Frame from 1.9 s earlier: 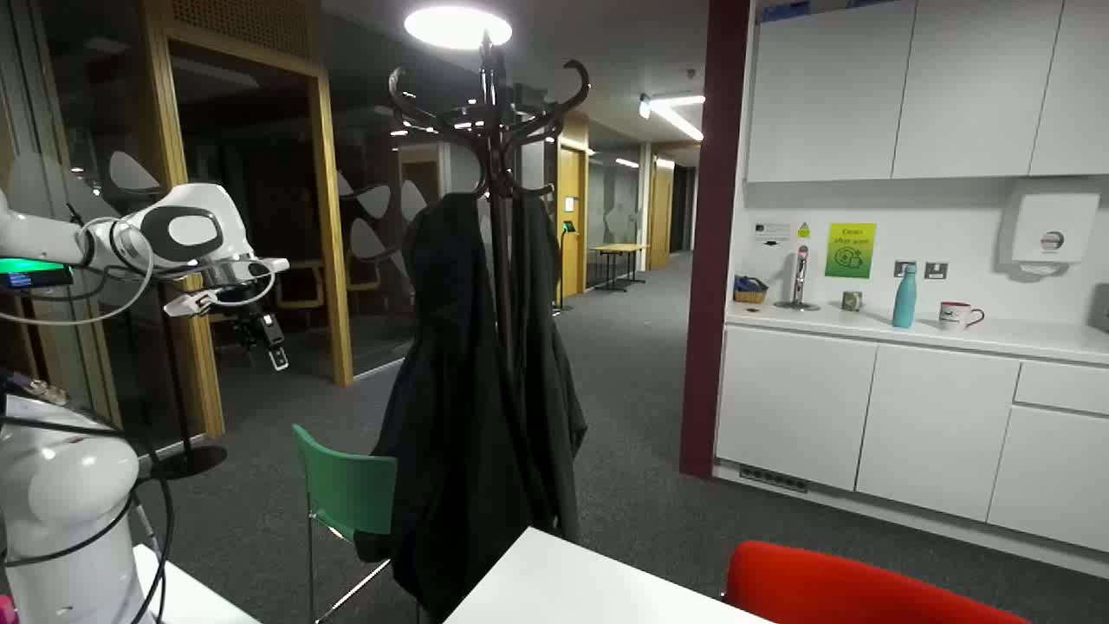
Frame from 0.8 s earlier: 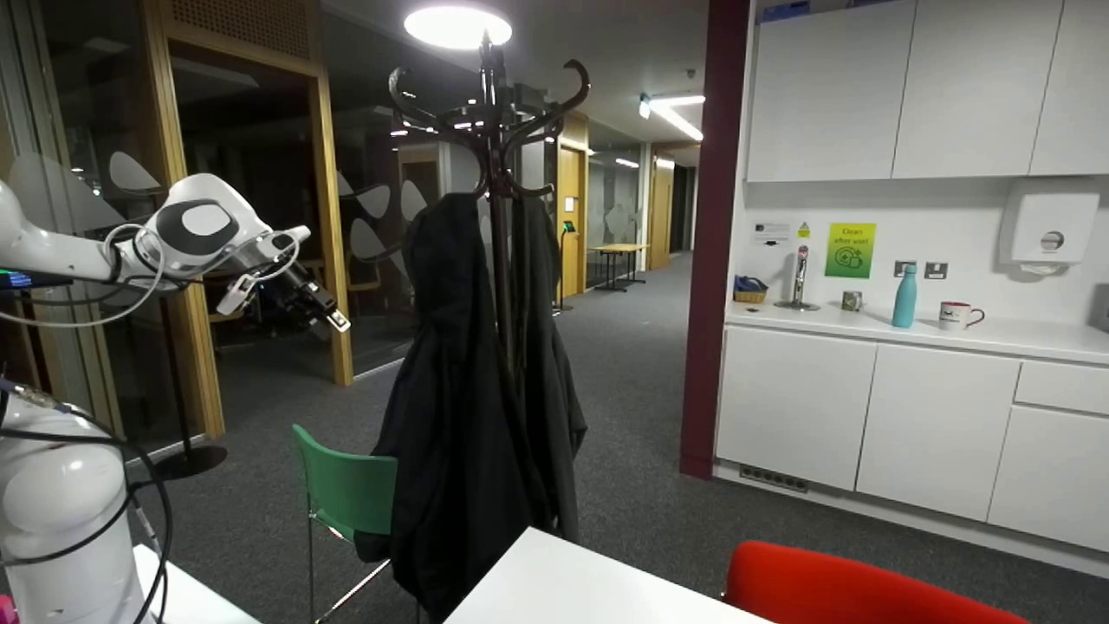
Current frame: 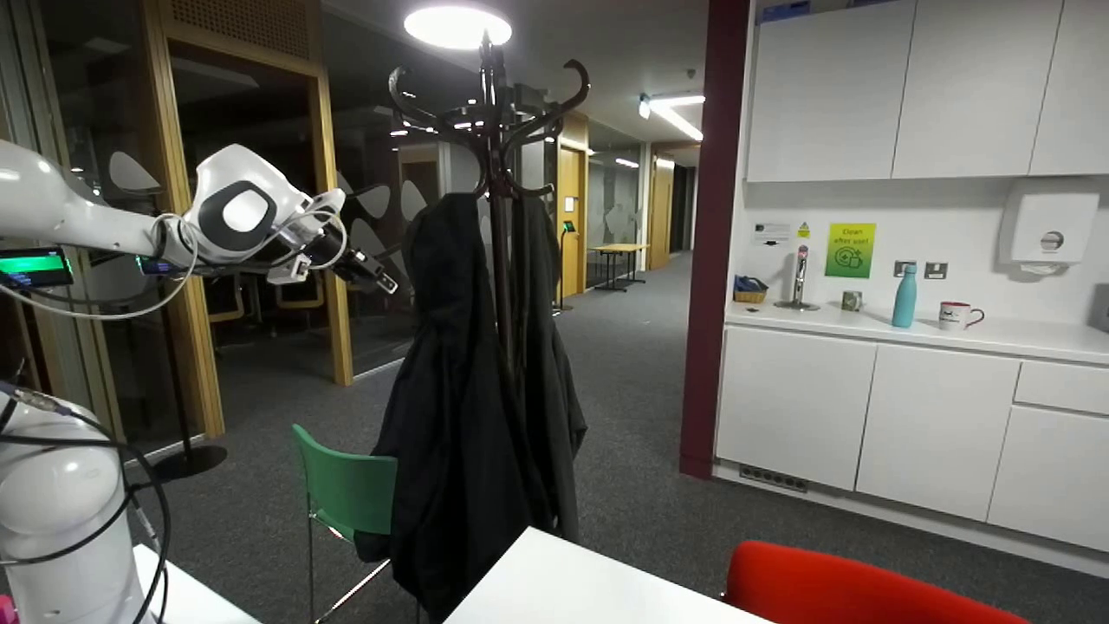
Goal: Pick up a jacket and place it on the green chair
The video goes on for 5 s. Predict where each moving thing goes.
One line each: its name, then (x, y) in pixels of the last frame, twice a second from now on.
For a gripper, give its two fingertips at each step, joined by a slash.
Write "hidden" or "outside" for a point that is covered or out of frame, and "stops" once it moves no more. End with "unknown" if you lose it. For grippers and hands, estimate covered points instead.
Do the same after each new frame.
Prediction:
black hooded jacket: (456, 437) (456, 437) (456, 437) (456, 437) (456, 437) (456, 437) (456, 437) (456, 437) (453, 434) (435, 432) (386, 436)
gripper: (395, 289)/(374, 291) (399, 288)/(378, 288) (406, 264)/(386, 265) (423, 257)/(404, 258) (432, 248)/(412, 250) (433, 217)/(412, 221) (441, 231)/(420, 235) (438, 234)/(427, 236) (428, 213)/(428, 213) (397, 197)/(397, 197) (354, 204)/(354, 204)

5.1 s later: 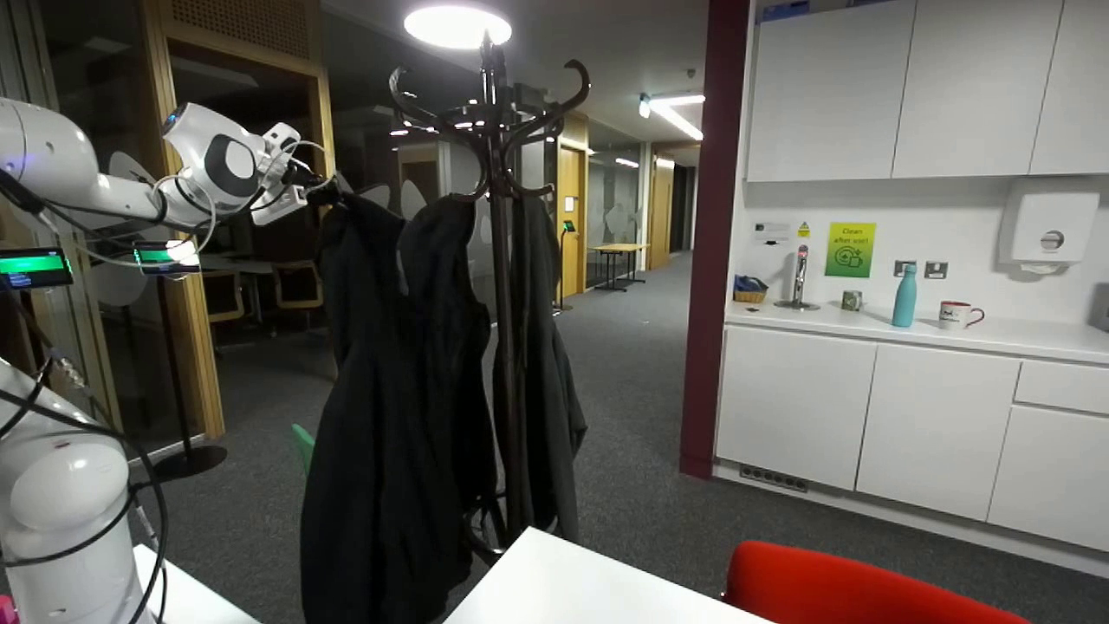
black hooded jacket: (379, 437) (339, 455) (331, 465) (320, 463) (329, 470) (355, 474) (370, 472) (373, 485) (372, 504) (371, 522) (356, 595)
gripper: (351, 205)/(351, 206) (348, 227)/(348, 228) (320, 238)/(319, 238) (309, 236)/(308, 236) (350, 246)/(350, 246) (379, 264)/(378, 264) (376, 261)/(376, 261) (374, 259)/(374, 259) (373, 261)/(372, 261) (381, 250)/(371, 253) (385, 233)/(362, 240)

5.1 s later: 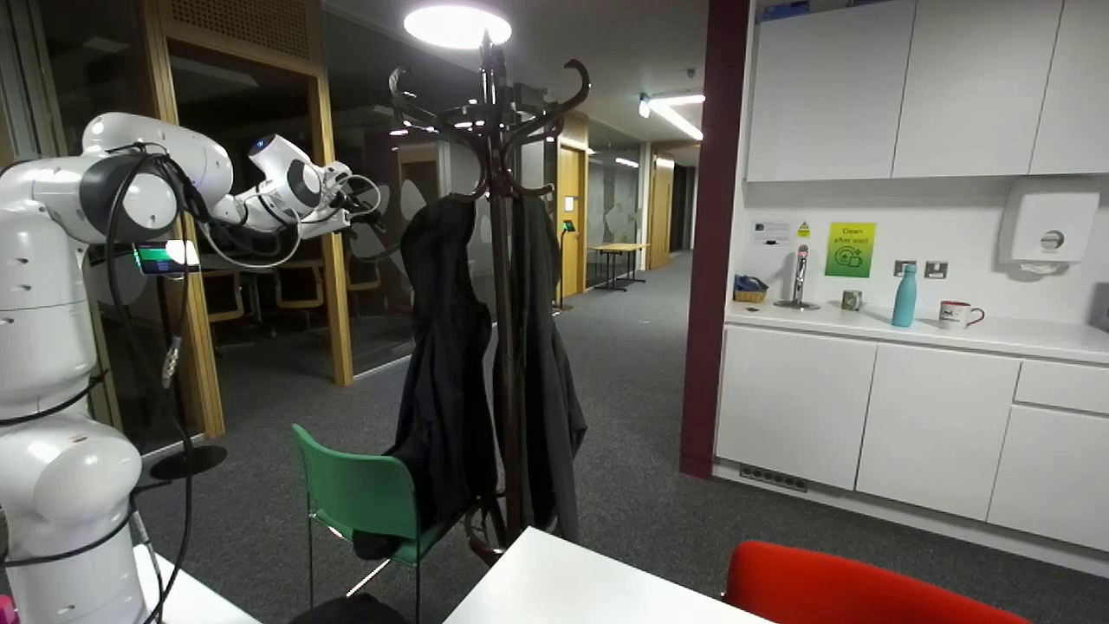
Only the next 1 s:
gripper: (384, 229)/(359, 237) (373, 196)/(349, 206) (349, 186)/(327, 196)

